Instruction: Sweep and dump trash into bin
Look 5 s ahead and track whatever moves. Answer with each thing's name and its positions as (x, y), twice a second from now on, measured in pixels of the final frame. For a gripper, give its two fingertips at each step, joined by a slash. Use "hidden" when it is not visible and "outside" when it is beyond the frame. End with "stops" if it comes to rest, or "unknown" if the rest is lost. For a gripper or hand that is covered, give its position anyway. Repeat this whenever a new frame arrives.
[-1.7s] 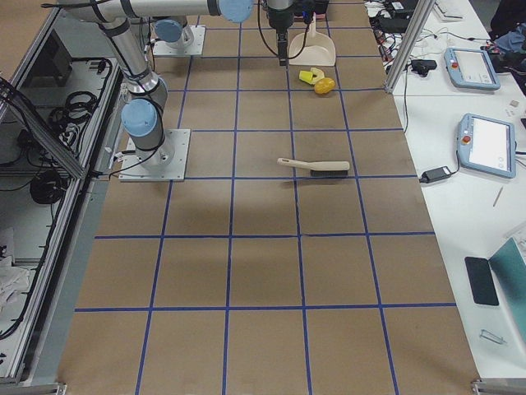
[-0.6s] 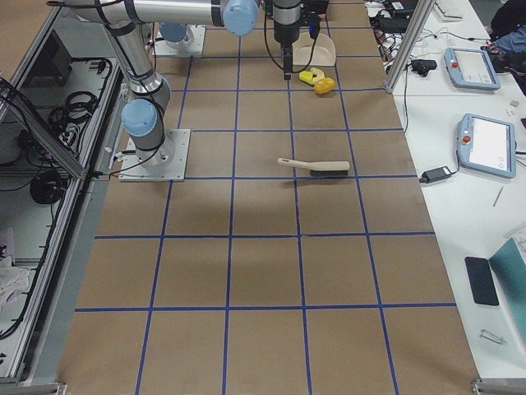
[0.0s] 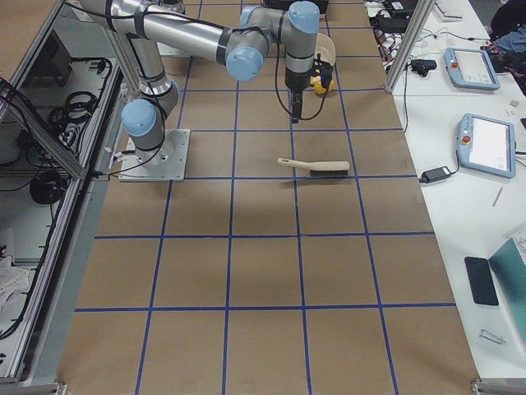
beige hand brush with black bristles: (319, 167) (319, 167) (319, 167) (319, 167) (319, 167) (319, 167) (319, 167) (320, 163) (321, 156) (317, 134) (314, 113)
robot's left gripper: outside (306, 5)/(289, 6) (313, 11)/(296, 11) (318, 17)/(301, 18) (320, 22)/(303, 22) (319, 23)/(303, 23) (318, 25)/(302, 25) (317, 26)/(301, 26) (315, 28)/(302, 27) stops
robot's right gripper: (295, 106)/(295, 124) (295, 136)/(295, 156) (292, 148)/(293, 167) (290, 153)/(291, 172) (289, 156)/(290, 173) (288, 159)/(289, 171) (288, 160)/(289, 171) (290, 161)/(290, 166) (293, 153)/(293, 159) (296, 122)/(296, 127) (290, 101)/(290, 106)

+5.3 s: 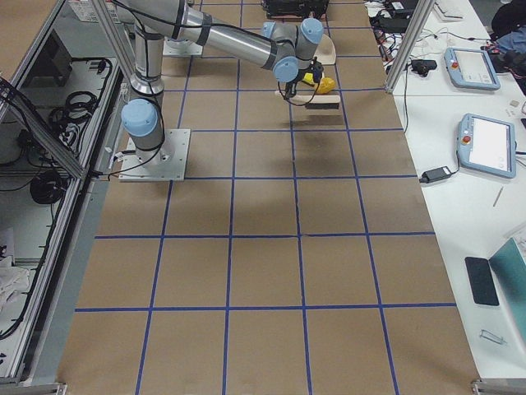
beige hand brush with black bristles: (312, 100) (310, 95) (308, 90) (306, 85) (304, 76) (302, 68) (300, 60) (299, 54) (302, 52) (305, 49) (310, 53)
yellow sponge piece: (306, 77) (306, 76) (306, 76) (305, 74) (304, 68) (302, 61) (299, 54) (296, 49) stops
orange lumpy toy food: (324, 86) (324, 85) (324, 84) (324, 81) (324, 73) (323, 65) (323, 58) (324, 52) stops
pale yellow curved scrap: (317, 74) (317, 74) (317, 73) (317, 72) (315, 64) (312, 56) (310, 51) (309, 48) stops
robot's right gripper: (286, 95)/(286, 100) (285, 89)/(285, 93) (282, 85)/(281, 89) (281, 79)/(281, 83) (280, 72)/(279, 76) (279, 64)/(278, 68) (278, 55)/(277, 59) (274, 48)/(273, 52) (273, 39)/(272, 43) (279, 39)/(278, 42) (284, 41)/(283, 45)

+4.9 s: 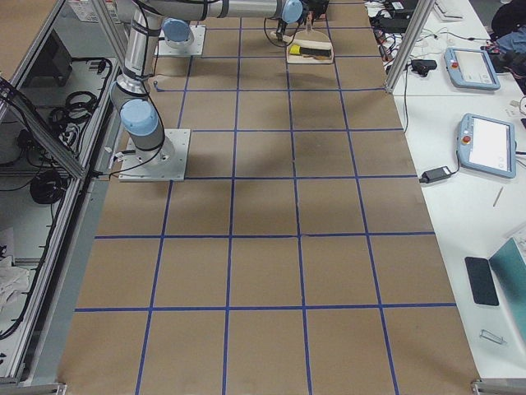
beige hand brush with black bristles: (307, 47) (318, 71) (329, 95) (332, 119) (326, 142) (323, 157) (322, 164) stops
beige dustpan: (310, 45) (313, 40) (316, 34) (315, 24) (311, 8) hidden hidden hidden hidden hidden hidden
robot's left gripper: (311, 27)/(305, 27) (312, 27)/(306, 27) (312, 21)/(307, 21) (311, 8)/(306, 8) outside outside outside outside outside outside outside
robot's right gripper: (282, 38)/(280, 42) (296, 57)/(295, 61) (307, 86)/(306, 90) (301, 118)/(300, 122) (293, 142)/(293, 147) (293, 149)/(293, 154) (292, 158)/(292, 164) (291, 159)/(291, 165) (290, 160)/(290, 166) stops

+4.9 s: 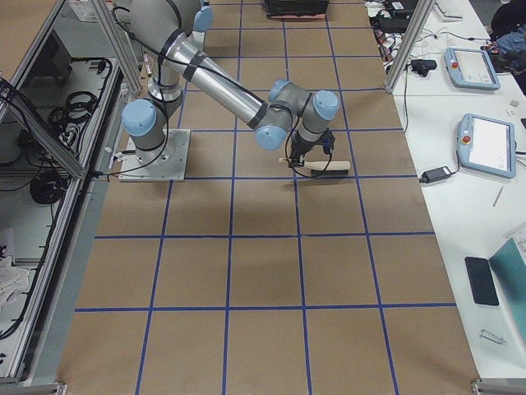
robot's right gripper: (291, 161)/(291, 167) (292, 155)/(293, 174) (299, 148)/(301, 167) (305, 109)/(309, 126) (301, 72)/(308, 87) (296, 58)/(299, 73) stops

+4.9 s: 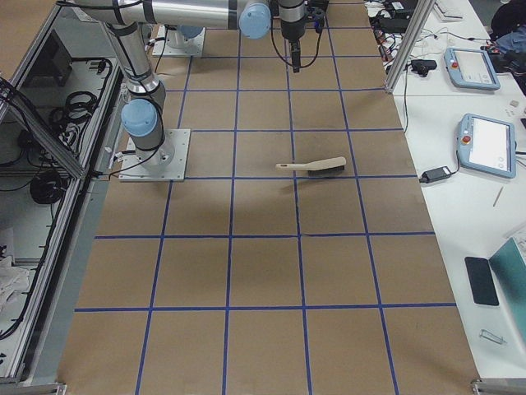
beige dustpan: hidden hidden hidden (315, 25) (313, 35) (312, 45) (310, 47) stops
robot's left gripper: outside outside outside (313, 11)/(307, 11) (309, 21)/(304, 21) (312, 26)/(306, 26) (311, 30)/(305, 29) (312, 30)/(303, 29) (315, 19)/(302, 19) (311, 5)/(298, 6) outside

